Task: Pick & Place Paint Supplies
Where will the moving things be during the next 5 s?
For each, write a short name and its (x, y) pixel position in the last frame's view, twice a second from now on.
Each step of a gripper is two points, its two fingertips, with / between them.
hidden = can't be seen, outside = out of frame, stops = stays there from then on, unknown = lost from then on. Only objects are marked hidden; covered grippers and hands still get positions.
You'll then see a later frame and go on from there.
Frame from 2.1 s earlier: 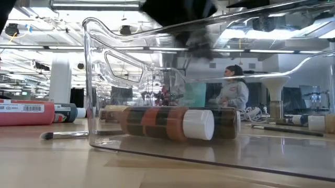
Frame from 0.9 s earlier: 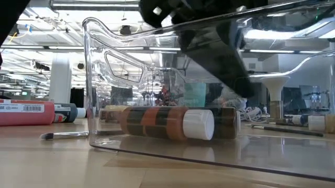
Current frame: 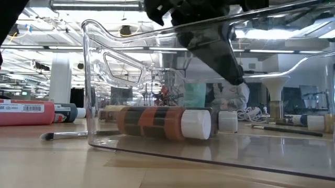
orange paint bottle with white cap: (164, 123) (164, 123) (164, 123) (162, 123) (160, 123) (154, 123) stops
dark brown paint bottle: (193, 122) (193, 122) (193, 122) (186, 122) (178, 122) (171, 122) (169, 122) stops
robot's left gripper: (237, 82)/(237, 82) (251, 87)/(251, 87) (248, 97)/(248, 97) (242, 105)/(242, 105) (222, 117)/(222, 117) (211, 106)/(211, 106) (213, 9)/(213, 9) (156, 40)/(157, 40) (115, 80)/(123, 76) (116, 85)/(120, 82) (109, 105)/(107, 105)
robot's right gripper: (224, 3)/(225, 9) (224, 3)/(225, 9) (224, 3)/(225, 9) (224, 3)/(225, 9) (224, 3)/(225, 9) (224, 3)/(224, 9) (224, 3)/(225, 9) (223, 2)/(224, 8) (216, 4)/(217, 10) stops

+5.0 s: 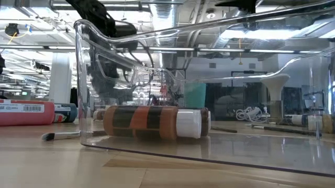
orange paint bottle with black label: (110, 115) (110, 115) (110, 115) (110, 115) (108, 115) (116, 95) (140, 33) (155, 29) (152, 48) (149, 65) (141, 88)
robot's left gripper: (109, 105)/(107, 105) (113, 113)/(109, 115) (117, 113)/(114, 114) (116, 114)/(115, 114) (112, 124)/(109, 125) (121, 107)/(120, 107) (150, 38)/(149, 34) (173, 33)/(171, 25) (168, 46)/(164, 37) (162, 81)/(156, 73) (154, 101)/(148, 96)
robot's right gripper: (213, 5)/(214, 10) (213, 7)/(214, 12) (214, 8)/(215, 13) (214, 8)/(215, 14) (214, 8)/(215, 13) (214, 8)/(215, 13) (214, 8)/(215, 13) (215, 10)/(216, 15) (216, 13)/(217, 18) stops

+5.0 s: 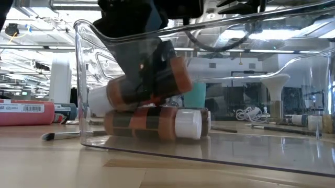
clear plastic bin: (208, 95) (200, 93) (191, 92) (191, 92) (191, 92) (187, 90) (184, 89) (185, 89) (185, 89) (181, 89) (180, 89)
orange paint bottle with white cap: (152, 123) (143, 122) (143, 121) (143, 121) (143, 121) (135, 120) hidden hidden hidden hidden hidden
dark brown paint bottle: (169, 122) (157, 121) hidden hidden hidden hidden hidden hidden hidden hidden hidden
orange paint bottle with black label: (141, 88) (129, 98) (128, 124) (128, 124) (128, 124) (125, 125) (124, 126) (124, 126) (124, 125) (121, 125) (119, 125)
robot's left gripper: (154, 101)/(148, 96) (143, 113)/(135, 108) (151, 95)/(137, 84) (189, 89)/(189, 87) (199, 96)/(199, 96) (179, 112)/(179, 112) (179, 106)/(179, 106) (192, 107)/(192, 107) (174, 115)/(174, 115) (191, 96)/(191, 96) (216, 56)/(216, 56)

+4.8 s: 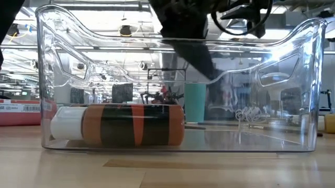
robot's left gripper: (212, 74)/(212, 74) (219, 20)/(219, 20) (219, 3)/(219, 3) (218, 7)/(218, 7) (219, 6)/(219, 6) (220, 5)/(220, 5) (220, 6)/(220, 5) (219, 9)/(220, 9) (221, 5)/(221, 5) (222, 1)/(222, 1) outside

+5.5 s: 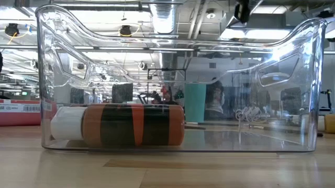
robot's left gripper: outside outside (137, 30)/(137, 29) (133, 42)/(135, 37) (127, 49)/(128, 47) (82, 77)/(83, 74) (78, 78)/(79, 76) (89, 79)/(90, 77) (120, 63)/(121, 60) (131, 40)/(131, 39) (131, 44)/(131, 44)
robot's right gripper: outside outside/(206, 2) (204, 0)/(204, 4) outside/(196, 3) outside outside (231, 2)/(231, 7) (249, 31)/(251, 33) (226, 24)/(227, 26) (219, 24)/(221, 28) (245, 35)/(247, 38)

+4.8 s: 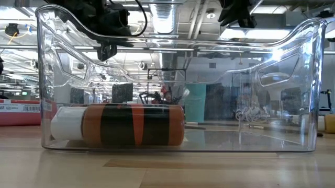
robot's left gripper: (132, 42)/(132, 42) (131, 44)/(131, 44) (107, 75)/(107, 75) (89, 90)/(89, 90) (91, 83)/(91, 83) (98, 77)/(98, 77) (99, 77)/(99, 77) (99, 76)/(99, 76) (103, 75)/(103, 75) (106, 74)/(106, 74) (106, 72)/(106, 72)
robot's right gripper: (220, 26)/(221, 30) (276, 53)/(277, 54) (243, 54)/(244, 55) (231, 50)/(232, 51) (216, 41)/(217, 43) (208, 35)/(209, 37) (209, 35)/(210, 36) (228, 38)/(229, 39) (289, 45)/(289, 45) (294, 55)/(294, 55) (284, 78)/(284, 78)

